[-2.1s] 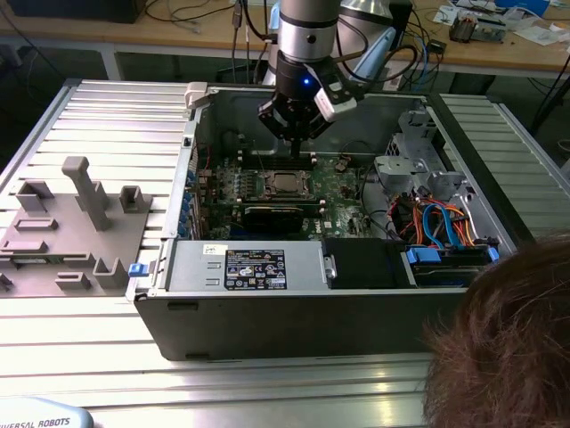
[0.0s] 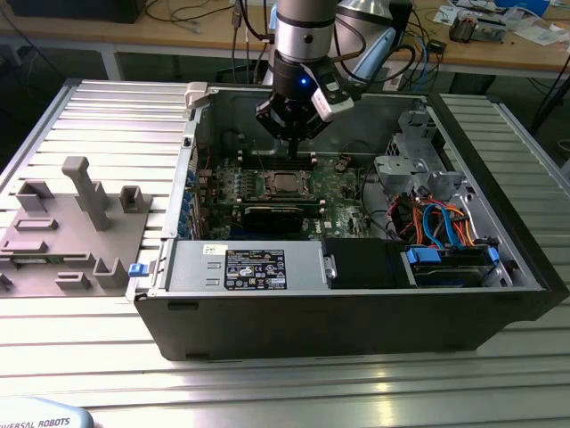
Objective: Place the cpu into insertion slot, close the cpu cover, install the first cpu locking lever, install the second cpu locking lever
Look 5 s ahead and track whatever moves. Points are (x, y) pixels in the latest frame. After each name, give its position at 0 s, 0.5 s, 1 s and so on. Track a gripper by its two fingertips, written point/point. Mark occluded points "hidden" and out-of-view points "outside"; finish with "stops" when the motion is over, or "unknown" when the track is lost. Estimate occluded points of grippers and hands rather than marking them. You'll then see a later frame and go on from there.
gripper: (292, 156)/(291, 156) (291, 156)/(291, 156) (290, 156)/(290, 156) (286, 156)/(286, 156) (284, 155)/(284, 155) (283, 155)/(283, 155) (282, 155)/(281, 155) stops

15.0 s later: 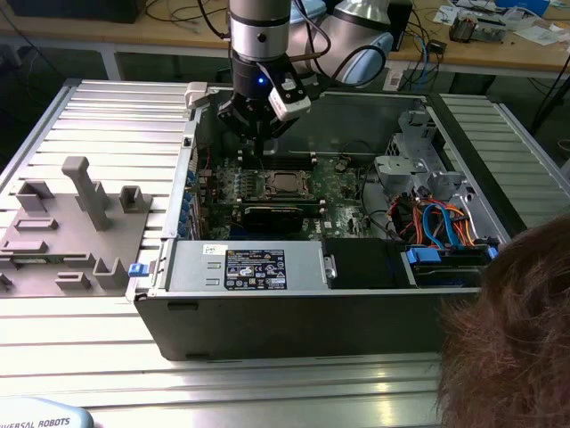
gripper: (259, 155)/(258, 155) (258, 155)/(258, 155) (258, 155)/(257, 155) (257, 155)/(256, 155) (254, 155)/(253, 155) (252, 153)/(252, 153) (251, 149)/(251, 149) stops

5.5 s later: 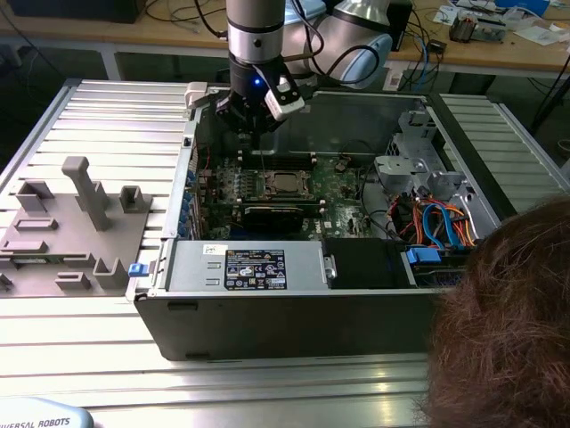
metal cpu locking lever: (262, 157) (262, 157) (263, 157) (263, 157) (264, 157) (264, 157) (265, 157) (266, 157) (266, 157) (269, 158) (273, 160)

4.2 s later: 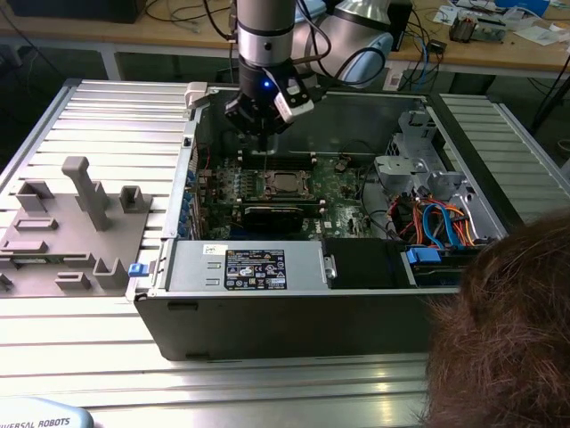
metal cpu locking lever: (266, 157) (271, 159) (275, 160) (279, 162) stops

